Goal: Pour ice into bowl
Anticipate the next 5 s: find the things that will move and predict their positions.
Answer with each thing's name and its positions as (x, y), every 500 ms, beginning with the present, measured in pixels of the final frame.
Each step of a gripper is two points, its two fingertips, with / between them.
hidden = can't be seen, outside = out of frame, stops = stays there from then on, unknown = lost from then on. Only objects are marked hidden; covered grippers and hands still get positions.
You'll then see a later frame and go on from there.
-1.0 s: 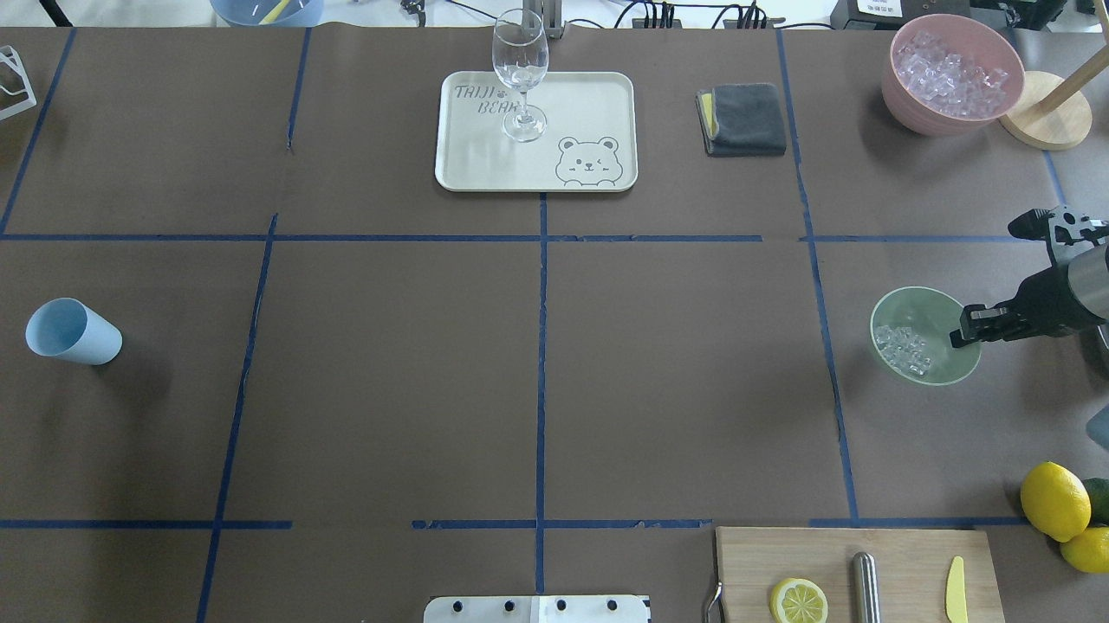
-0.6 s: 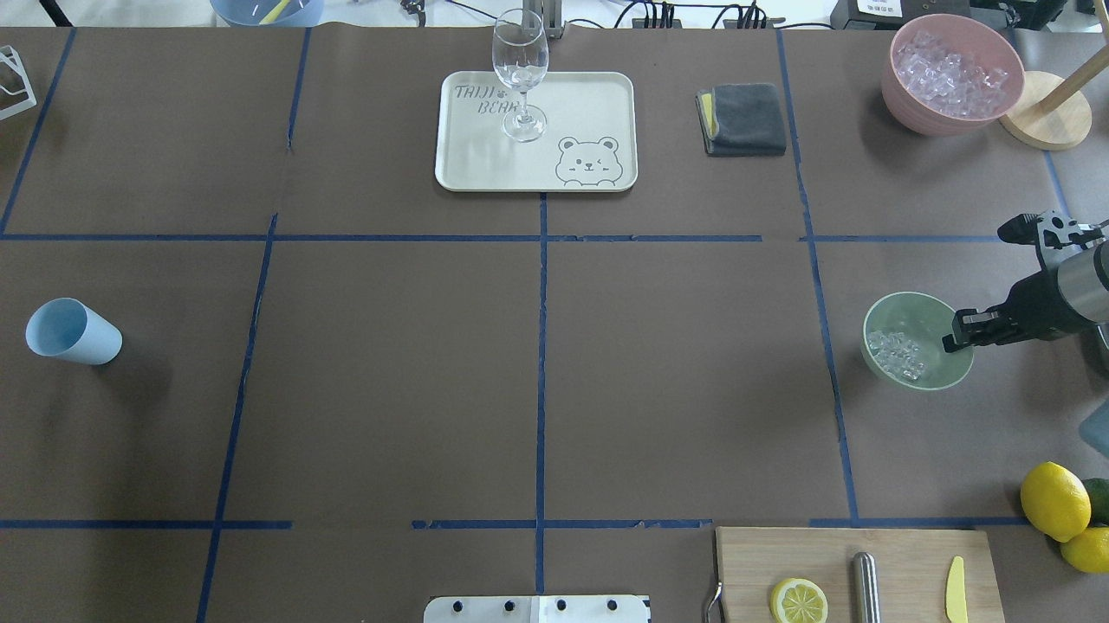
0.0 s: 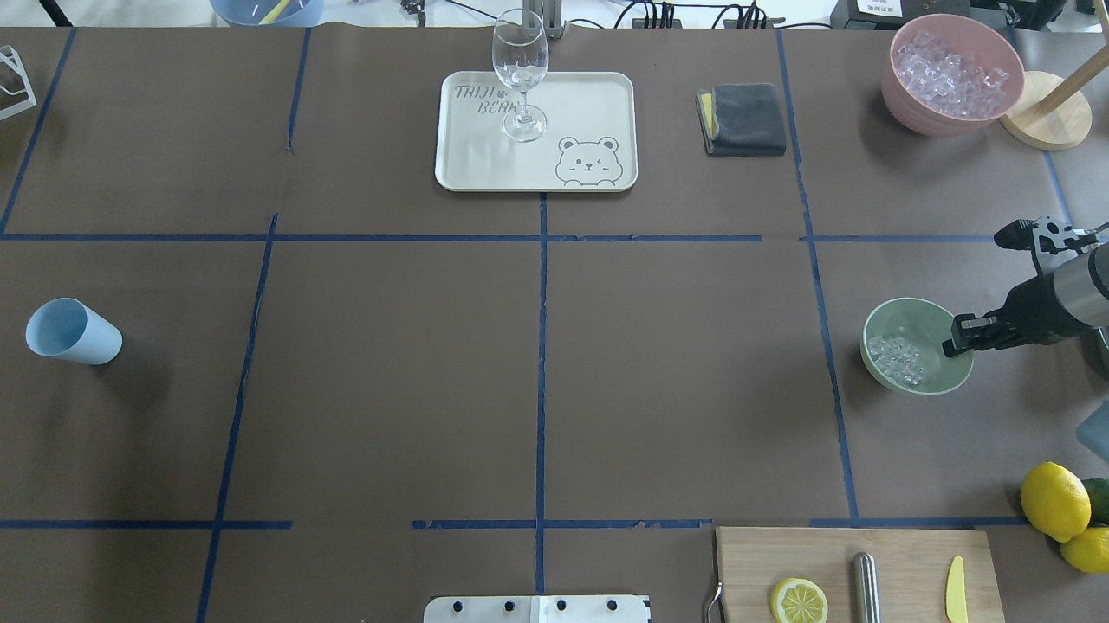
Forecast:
robot's right gripper: (946, 350)/(950, 351) (931, 344)/(964, 345) (996, 299)/(1048, 303) (1102, 272)/outside outside outside outside outside outside outside outside

